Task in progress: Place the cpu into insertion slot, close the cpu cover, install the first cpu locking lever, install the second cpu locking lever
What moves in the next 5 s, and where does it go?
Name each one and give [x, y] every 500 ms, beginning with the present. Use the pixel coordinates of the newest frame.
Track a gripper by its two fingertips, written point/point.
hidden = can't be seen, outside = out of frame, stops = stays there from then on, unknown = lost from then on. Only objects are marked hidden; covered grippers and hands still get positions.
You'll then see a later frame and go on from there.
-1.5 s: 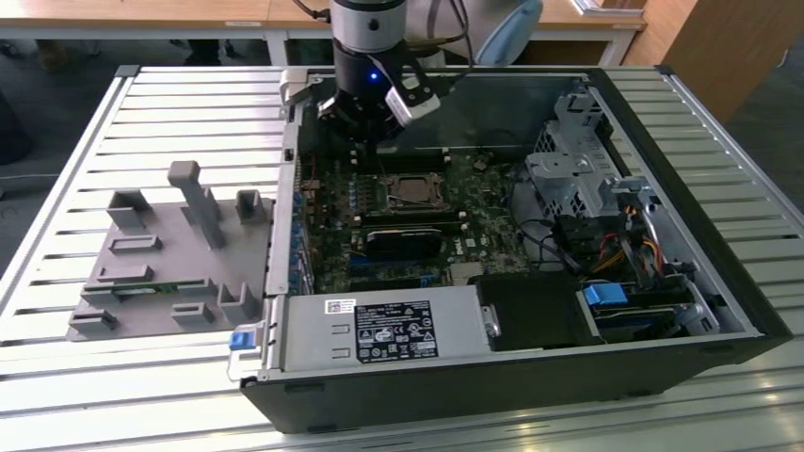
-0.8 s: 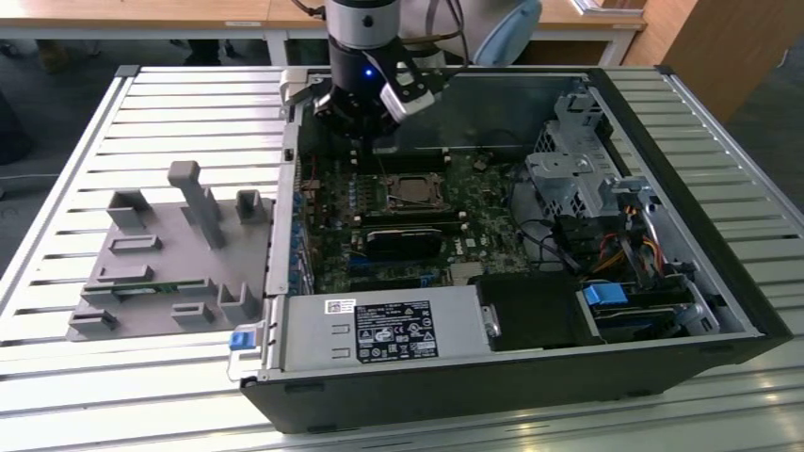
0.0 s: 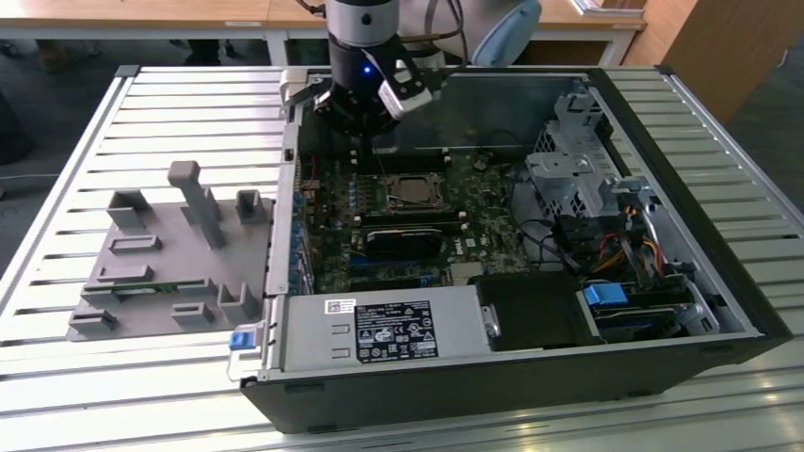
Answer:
first metal CPU locking lever: [381, 162] [382, 161] [382, 160] [384, 159] [391, 158] [401, 162] [407, 164] stops
gripper: [366, 157]/[365, 157] [366, 155]/[365, 155] [371, 154]/[371, 154] [378, 155]/[377, 155] [386, 155]/[386, 155] [394, 155]/[393, 155] [395, 153]/[394, 153] [395, 156]/[395, 156] [400, 157]/[400, 157] stops

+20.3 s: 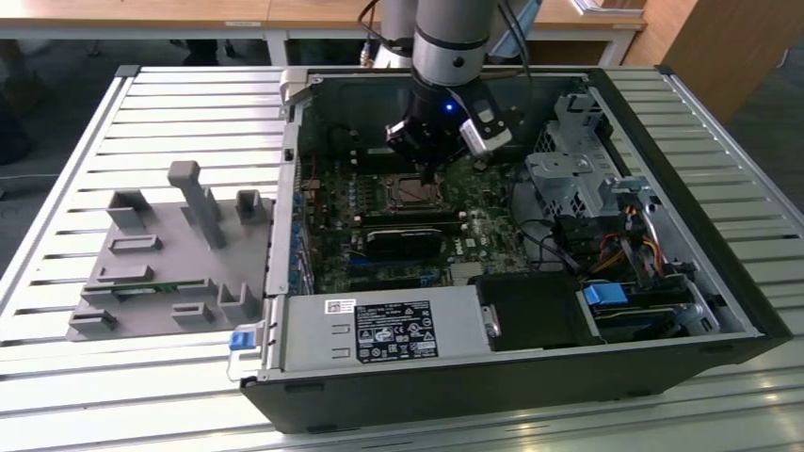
gripper: [426, 185]/[425, 185] [427, 190]/[427, 190] [427, 191]/[427, 191] [428, 196]/[428, 196] [427, 199]/[426, 199] [417, 200]/[417, 200] [410, 201]/[410, 201] stops

